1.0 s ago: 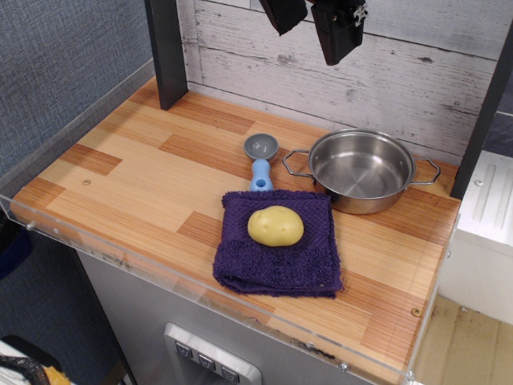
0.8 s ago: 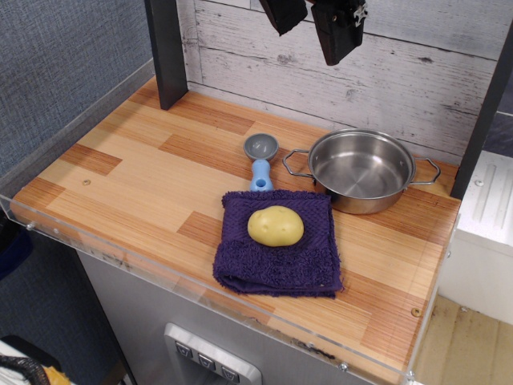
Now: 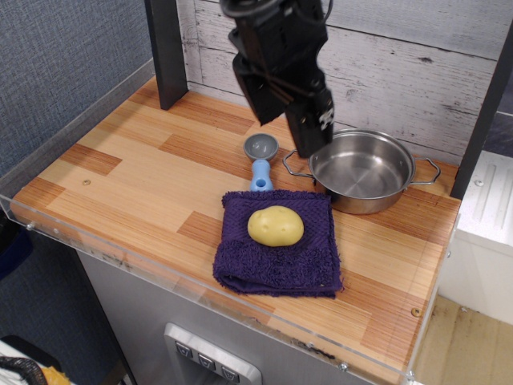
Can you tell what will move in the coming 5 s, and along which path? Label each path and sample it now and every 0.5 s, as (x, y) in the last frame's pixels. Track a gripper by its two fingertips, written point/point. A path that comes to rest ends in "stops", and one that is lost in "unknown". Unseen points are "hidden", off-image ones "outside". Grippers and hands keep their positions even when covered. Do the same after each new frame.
yellow potato: (276, 226) (276, 226) (276, 226) (277, 226) (278, 226) (284, 199) (305, 176) (340, 191) (374, 211) (391, 229) (377, 239)
black robot gripper: (264, 124)/(305, 156) (261, 161)/(297, 198) (275, 197)/(305, 235) (272, 203)/(303, 242) (270, 209)/(301, 249) (274, 186)/(306, 226) (295, 163)/(328, 205) (331, 178)/(363, 221) (365, 199)/(396, 242) (383, 216)/(411, 261) (366, 226)/(397, 269)

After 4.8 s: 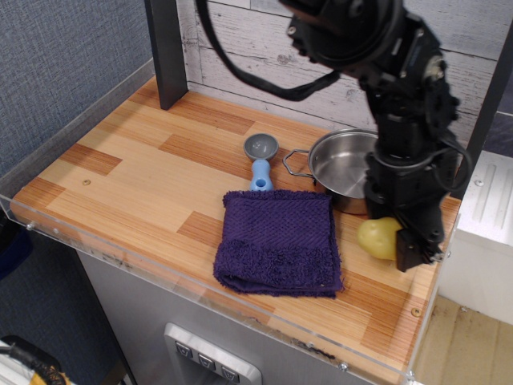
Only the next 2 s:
yellow potato: (385, 238) (366, 240) (362, 238) (386, 260) (400, 273)
black robot gripper: (377, 225)/(404, 269) (350, 226)/(387, 268) (338, 222)/(378, 264) (335, 165)/(387, 198) (333, 131)/(392, 158)

